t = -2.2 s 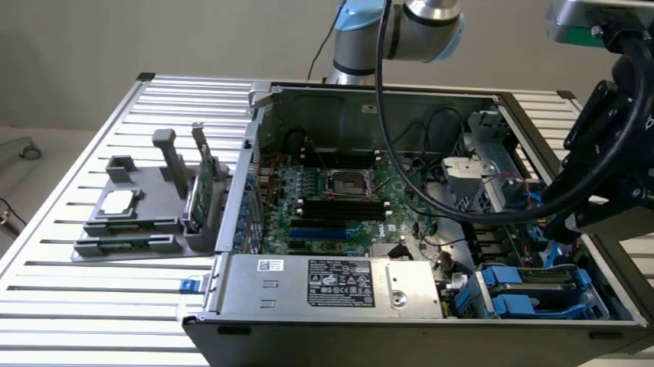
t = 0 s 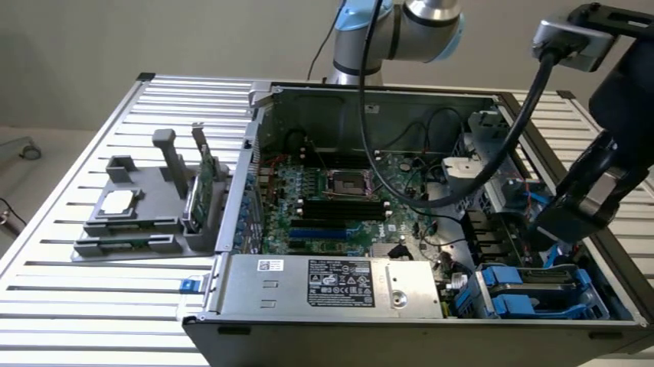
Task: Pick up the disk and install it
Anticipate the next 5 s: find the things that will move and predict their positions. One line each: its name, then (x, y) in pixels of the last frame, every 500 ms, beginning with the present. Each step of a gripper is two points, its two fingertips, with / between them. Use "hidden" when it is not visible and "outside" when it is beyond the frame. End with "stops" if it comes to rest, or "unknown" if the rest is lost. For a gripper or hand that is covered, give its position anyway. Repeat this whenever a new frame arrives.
gripper: (547, 225)/(535, 244) (544, 232)/(532, 245) (542, 235)/(529, 247) (542, 238)/(527, 248) (542, 240)/(525, 248) (543, 241)/(525, 247) (543, 241)/(524, 246) (544, 241)/(524, 246) (544, 241)/(524, 245) stops

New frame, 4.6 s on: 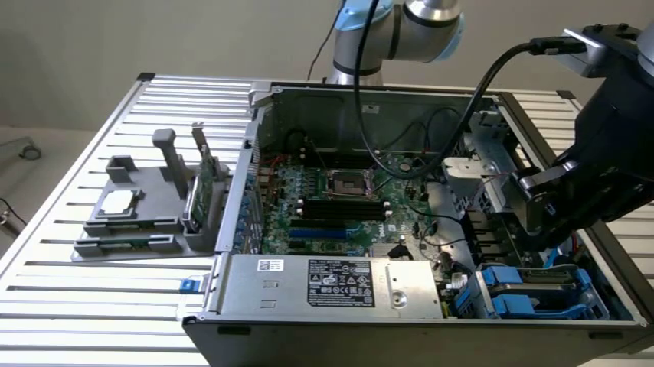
gripper: (545, 240)/(524, 243) (549, 237)/(528, 240) (553, 235)/(533, 237) (554, 235)/(533, 237) (556, 234)/(535, 236) (567, 233)/(545, 234) (577, 233)/(556, 234) (577, 234)/(555, 234) (575, 238)/(552, 236) (572, 243)/(549, 240) (570, 244)/(547, 241)

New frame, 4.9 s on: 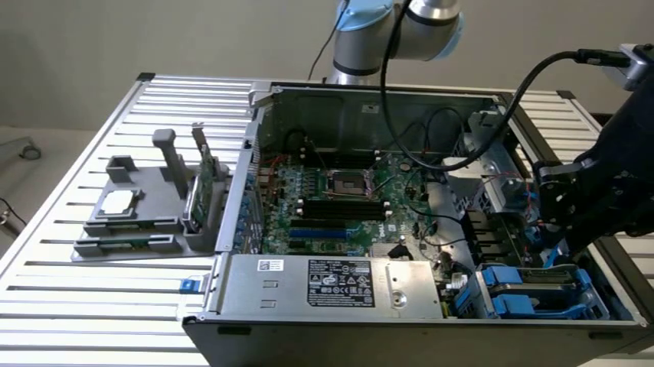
gripper: (570, 244)/(547, 241) (566, 241)/(543, 237) (567, 241)/(544, 237) (570, 245)/(546, 241) (563, 242)/(540, 238) (561, 237)/(538, 234) (563, 240)/(540, 237) (560, 237)/(537, 234) (560, 236)/(537, 233) (560, 236)/(537, 233) (553, 234)/(545, 233)

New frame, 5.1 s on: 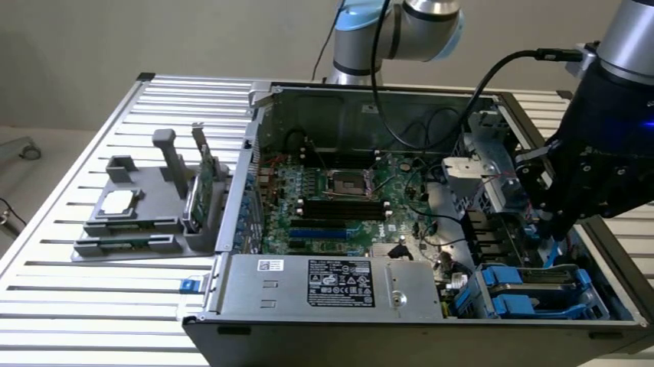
gripper: (553, 234)/(545, 233) (553, 235)/(546, 234) (549, 235)/(542, 234) (541, 234)/(534, 233) (540, 233)/(532, 232) (542, 233)/(534, 232) (544, 236)/(537, 235) (547, 239)/(539, 238) (546, 242)/(538, 240) (545, 244)/(537, 242) (546, 246)/(534, 243)

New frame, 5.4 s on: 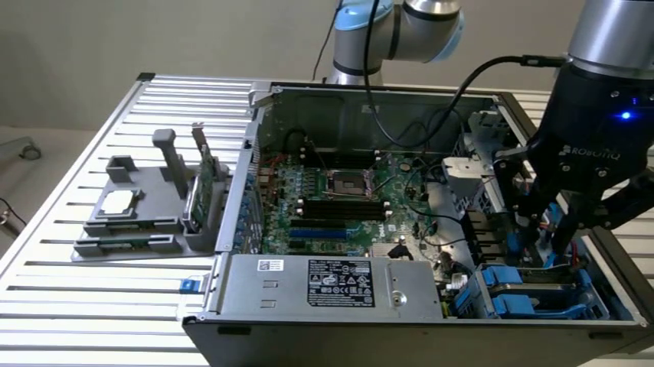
gripper: (555, 248)/(525, 242) (555, 249)/(525, 243) (560, 250)/(530, 243) (569, 251)/(539, 244) (575, 255)/(545, 248) (578, 257)/(547, 250) (579, 257)/(548, 249) (576, 256)/(546, 248) (578, 258)/(548, 249) (581, 258)/(550, 249) (591, 258)/(560, 249)

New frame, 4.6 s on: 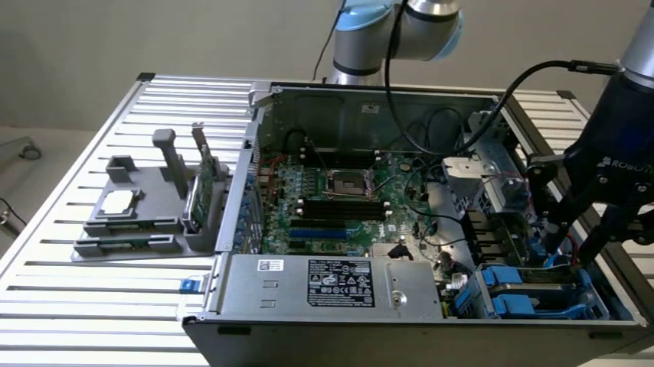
gripper: (582, 257)/(552, 248) (593, 258)/(562, 249) (599, 262)/(568, 253) (600, 265)/(569, 255) (594, 262)/(564, 251) (597, 269)/(566, 258) (594, 273)/(564, 262) (590, 274)/(560, 261) (588, 276)/(559, 263) stops

